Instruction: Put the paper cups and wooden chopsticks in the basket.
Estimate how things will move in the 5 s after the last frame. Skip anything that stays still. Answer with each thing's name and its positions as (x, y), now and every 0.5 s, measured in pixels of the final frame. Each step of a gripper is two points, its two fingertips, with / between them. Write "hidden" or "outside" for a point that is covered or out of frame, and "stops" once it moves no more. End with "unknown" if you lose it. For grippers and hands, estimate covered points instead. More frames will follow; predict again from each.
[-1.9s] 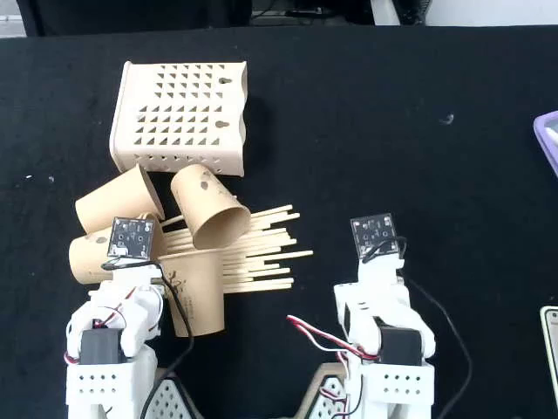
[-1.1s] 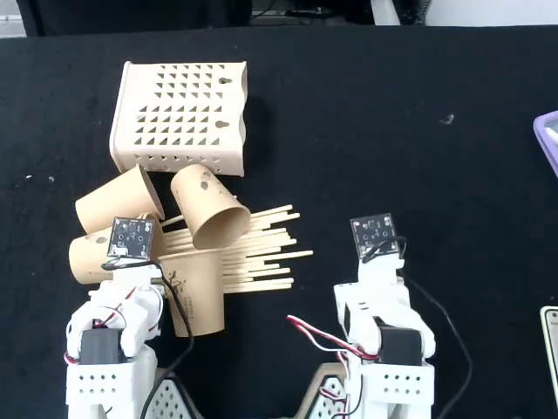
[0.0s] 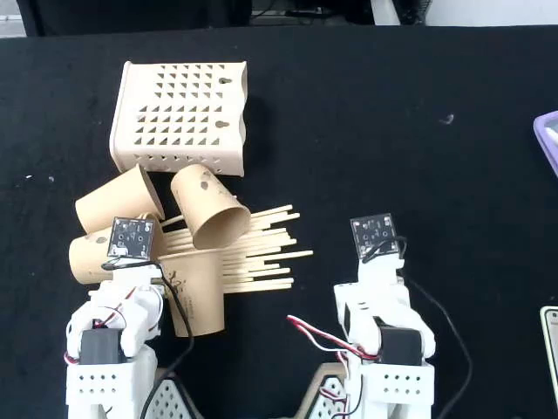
beige perforated plastic basket: (180, 118) (180, 118) (180, 118) (180, 118) (180, 118) (180, 118) (180, 118) (178, 118) (179, 118) (179, 118) (132, 98)
left gripper: (131, 262)/(139, 262) (128, 261)/(137, 261) (34, 262)/(45, 255) (0, 214)/(15, 182) (39, 135)/(89, 125) (77, 118)/(127, 105) (87, 109)/(131, 96) (77, 119)/(124, 106) (79, 118)/(126, 105) (80, 118)/(126, 105) (60, 136)/(105, 123)
right gripper: (362, 272)/(371, 271) (363, 265)/(372, 264) (371, 219)/(381, 217) (405, 194)/(464, 182) (382, 157)/(475, 133) (364, 187)/(417, 176) (359, 206)/(393, 198) (353, 222)/(376, 216) (353, 224)/(375, 218) stops

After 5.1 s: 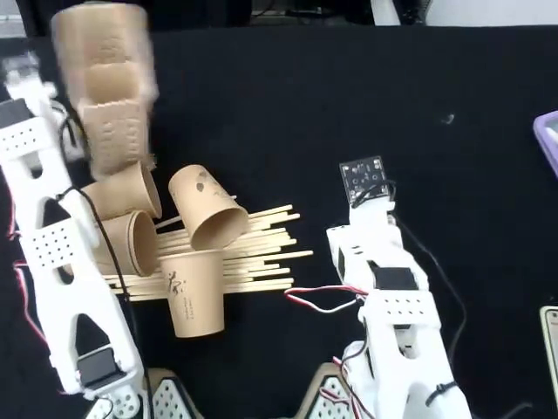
beige perforated plastic basket: (109, 87) (106, 89) (105, 90) (106, 90) (146, 94) (221, 108) (262, 133) (265, 137) (264, 141) (274, 136) (283, 131)
brown paper cup: (208, 208) (208, 208) (208, 208) (208, 208) (209, 209) (213, 215) (223, 222) stops
left gripper: (51, 144)/(94, 131) (14, 122)/(39, 105) (22, 109)/(39, 92) (58, 102)/(76, 88) (116, 105)/(130, 98) (183, 121)/(193, 123) (218, 136)/(227, 140) (223, 141)/(232, 145) (223, 141)/(232, 144) (219, 135)/(235, 139) (214, 130)/(238, 134)
right gripper: (352, 227)/(374, 221) (352, 227)/(374, 221) (352, 227)/(374, 221) (352, 227)/(374, 221) (355, 219)/(379, 213) (350, 179)/(383, 173) (330, 107)/(377, 100) (316, 92)/(353, 89) (326, 106)/(362, 100) (336, 104)/(366, 100) (346, 102)/(370, 100)

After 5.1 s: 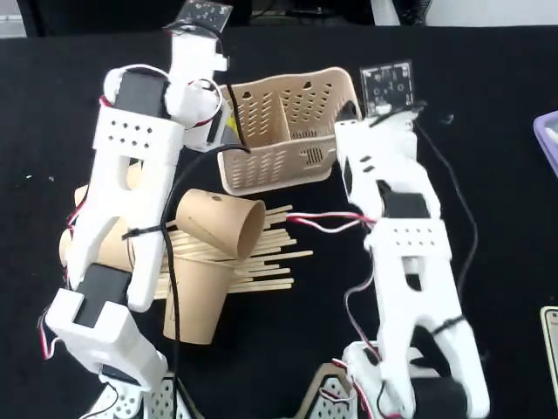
beige perforated plastic basket: (285, 130) (257, 127) (227, 127) stops
left gripper: (214, 129)/(239, 133) (196, 125)/(214, 124) (167, 111)/(183, 109) (118, 93)/(173, 91) (74, 99)/(147, 94) (49, 158)/(116, 148) (74, 248)/(113, 229) (82, 249)/(112, 229) stops
right gripper: (348, 101)/(371, 100) (314, 94)/(332, 92) (286, 96)/(301, 93) (291, 84)/(318, 78) (305, 87)/(344, 80) (303, 146)/(343, 136) (258, 207)/(286, 197) (224, 219)/(256, 206) (220, 229)/(250, 214) (217, 245)/(244, 226) (224, 243)/(248, 226)

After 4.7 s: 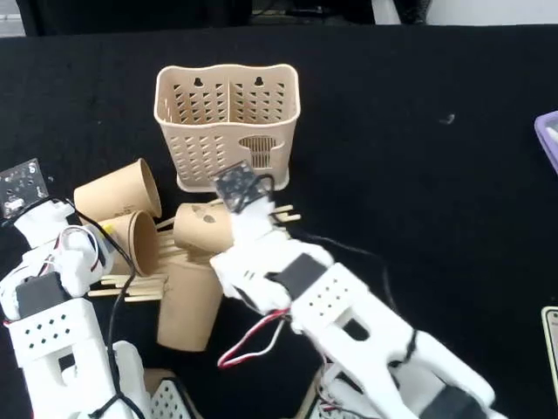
brown paper cup: (216, 231) (215, 232) (214, 232) (213, 232) (218, 229) (255, 183) (306, 89) (280, 58) (265, 68) (259, 86) (260, 101)
right gripper: (211, 253)/(237, 232) (232, 237)/(255, 221) (231, 238)/(250, 225) (209, 254)/(223, 242) (222, 246)/(230, 239) (268, 205)/(277, 199) (312, 125)/(322, 120) (279, 73)/(286, 66) (267, 75)/(273, 67) (264, 88)/(273, 68) (248, 110)/(265, 74)

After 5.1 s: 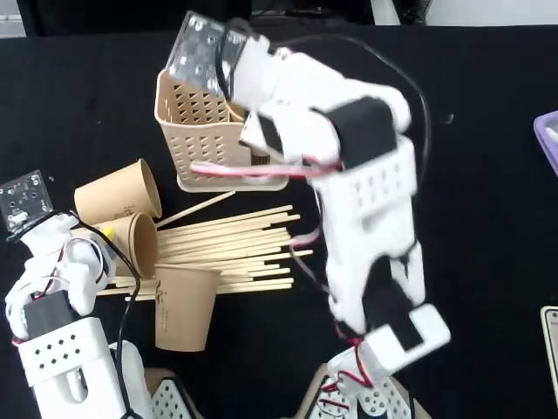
brown paper cup: (185, 307) (185, 307) (185, 307) (185, 307) (180, 313) (189, 311) (272, 264) (365, 232) (372, 238) (370, 240) (411, 139)
left gripper: (85, 255)/(112, 231) (85, 255)/(112, 231) (85, 255)/(112, 231) (76, 258)/(102, 233) (70, 259)/(94, 235) stops
right gripper: (244, 115)/(263, 77) (215, 201)/(233, 164) (187, 286)/(202, 251) (178, 282)/(192, 254) (182, 286)/(189, 271) (195, 289)/(200, 280) (279, 246)/(284, 239) (372, 218)/(378, 211) (371, 224)/(377, 218) (365, 226)/(372, 220) (388, 156)/(395, 149)

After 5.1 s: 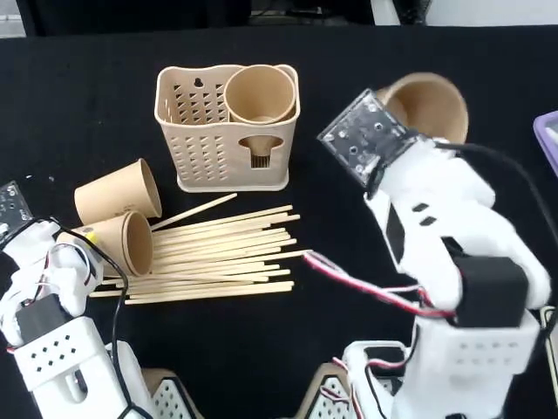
brown paper cup: (421, 113) (300, 51) (288, 53) (275, 72) (262, 91) (261, 93) stops
right gripper: (394, 138)/(401, 132) (282, 79)/(289, 72) (275, 75)/(282, 68) (258, 88)/(265, 79) (241, 100)/(248, 89) (235, 97)/(247, 81) (229, 94)/(246, 73) (234, 94)/(254, 70) (241, 113)/(263, 95) (246, 107)/(272, 92) (251, 86)/(281, 72)

